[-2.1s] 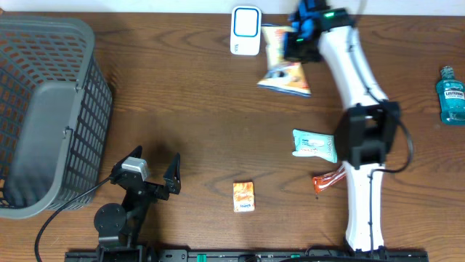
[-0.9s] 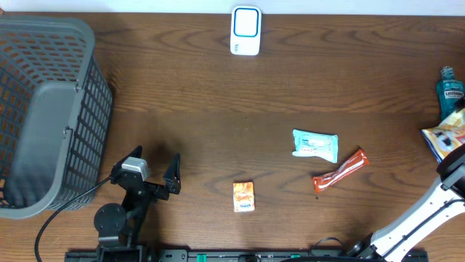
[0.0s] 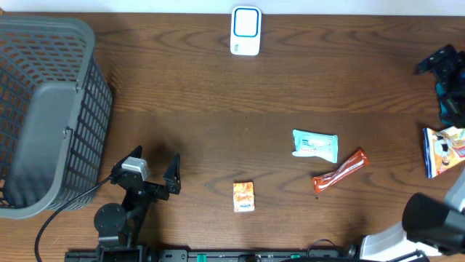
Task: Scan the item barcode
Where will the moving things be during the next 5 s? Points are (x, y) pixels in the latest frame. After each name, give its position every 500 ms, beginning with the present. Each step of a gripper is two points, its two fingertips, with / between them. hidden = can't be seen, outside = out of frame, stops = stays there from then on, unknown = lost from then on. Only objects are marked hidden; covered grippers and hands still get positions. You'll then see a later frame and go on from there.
red snack bar: (341, 171) (341, 171) (341, 171) (346, 178) (345, 178) (340, 175) (339, 174) (339, 174) (339, 174) (343, 177) (352, 185)
robot's right gripper: (415, 72)/(441, 111) (346, 136)/(369, 165) (320, 165)/(339, 188) (340, 183)/(346, 191) (336, 167)/(336, 167) (309, 133)/(314, 135) (299, 140)/(327, 163) (318, 163)/(335, 180) (324, 173)/(341, 192) (343, 178)/(343, 179) (358, 189)/(358, 189)

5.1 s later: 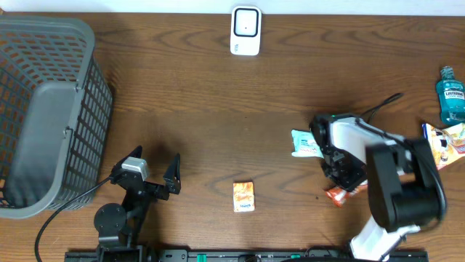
red snack bar: (353, 186) (314, 157) (281, 140) (268, 131) (255, 124) (241, 115) (237, 64) (238, 33) (240, 34) (257, 42) (325, 48)
robot's right gripper: (351, 188)/(351, 188) (315, 152)/(315, 152) (277, 145)/(277, 145) (262, 121)/(262, 121) (259, 120)/(259, 120) (240, 113)/(240, 113) (240, 63)/(240, 63) (231, 30)/(231, 30) (241, 33)/(241, 33) (245, 52)/(245, 52) (343, 46)/(343, 46)

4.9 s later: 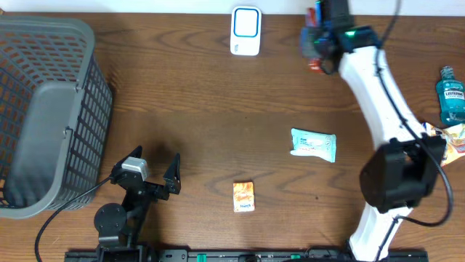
red snack bar: (314, 40) (367, 78) (410, 109) stops
light teal wipes pack: (313, 145) (313, 145) (313, 145) (313, 145) (313, 145) (313, 145) (313, 145) (307, 144) (273, 141) (254, 132) (253, 127)
robot's right gripper: (318, 42)/(318, 42) (420, 78)/(420, 78) (428, 87)/(429, 88) (328, 73)/(361, 81) (293, 143)/(328, 155) (281, 137)/(310, 148) (286, 137)/(312, 138) (303, 146)/(303, 146) (259, 137)/(259, 137) (252, 134)/(252, 134) (252, 130)/(252, 130)

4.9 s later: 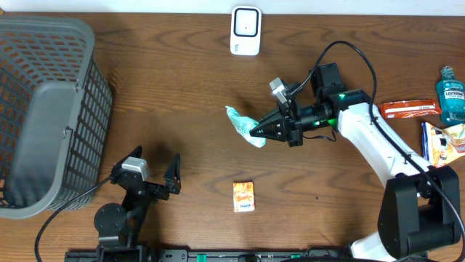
light teal wipes pack: (246, 127) (285, 127) (278, 133) (271, 140) (273, 143) (278, 139) (278, 139) (271, 142) (268, 131) (268, 111) (277, 102)
robot's right gripper: (251, 131)/(251, 131) (276, 126)/(276, 126) (260, 135)/(268, 130) (248, 117)/(248, 117) (264, 145)/(264, 145) (273, 123)/(295, 122) (272, 129)/(289, 133) (270, 135)/(270, 135) (265, 121)/(265, 121) (262, 103)/(262, 103) (277, 107)/(277, 107)

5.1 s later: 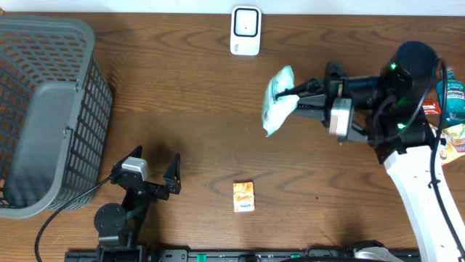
light teal wipes pack: (279, 100) (280, 93) (267, 98) (263, 72) (252, 47) (250, 36) (264, 45) (354, 64) (403, 80) (413, 87) (413, 87)
robot's right gripper: (276, 105)/(276, 105) (277, 102)/(277, 102) (265, 91)/(265, 91) (267, 65)/(267, 65) (253, 25)/(253, 25) (252, 29)/(252, 29) (273, 38)/(273, 38) (382, 52)/(382, 52) (421, 71)/(427, 81) (453, 33)/outside (316, 67)/(350, 89)

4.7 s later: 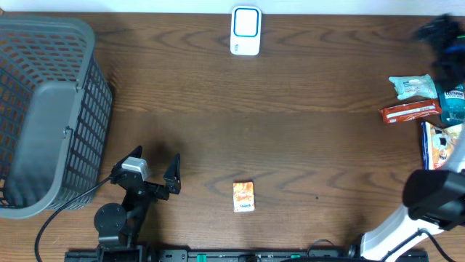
small orange tissue pack: (243, 196) (243, 196) (243, 196) (243, 196) (243, 196) (243, 196) (243, 198) (251, 196) (273, 186) (282, 183) (282, 183)
robot's right gripper: (406, 38)/(425, 75) (278, 89)/(315, 97) (229, 137)/(268, 129) (230, 177)/(267, 167) (221, 167)/(258, 170) (227, 179)/(254, 186) (229, 182)/(247, 188) (252, 183)/(252, 183) (292, 169)/(293, 170) (302, 140)/(302, 140) (329, 161)/(329, 161)

